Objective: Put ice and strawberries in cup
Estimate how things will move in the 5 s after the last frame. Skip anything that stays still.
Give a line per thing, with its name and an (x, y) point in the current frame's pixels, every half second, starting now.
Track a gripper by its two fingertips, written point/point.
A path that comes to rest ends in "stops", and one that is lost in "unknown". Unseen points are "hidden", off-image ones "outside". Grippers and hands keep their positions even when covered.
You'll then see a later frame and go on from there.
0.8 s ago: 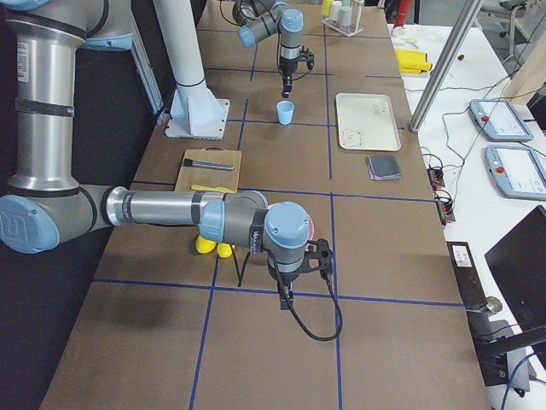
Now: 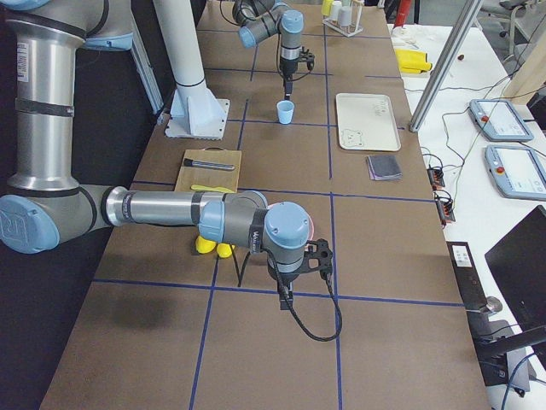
robot's left gripper: (285, 90)/(286, 102) (296, 76)/(295, 87) (310, 55)/(307, 65) (320, 33)/(316, 42) (320, 10)/(315, 18) outside/(308, 2) outside/(300, 0) outside/(297, 2) outside stops

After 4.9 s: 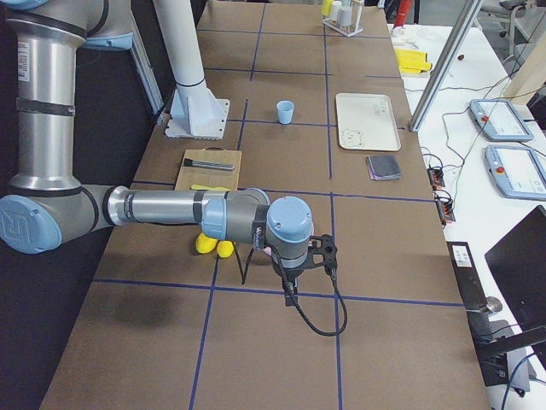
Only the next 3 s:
robot's right gripper: (287, 266)/(290, 298) (287, 266)/(290, 298) (286, 266)/(289, 299) (286, 267)/(289, 299) (286, 266)/(289, 299) (290, 262)/(292, 294) (297, 252)/(300, 283)

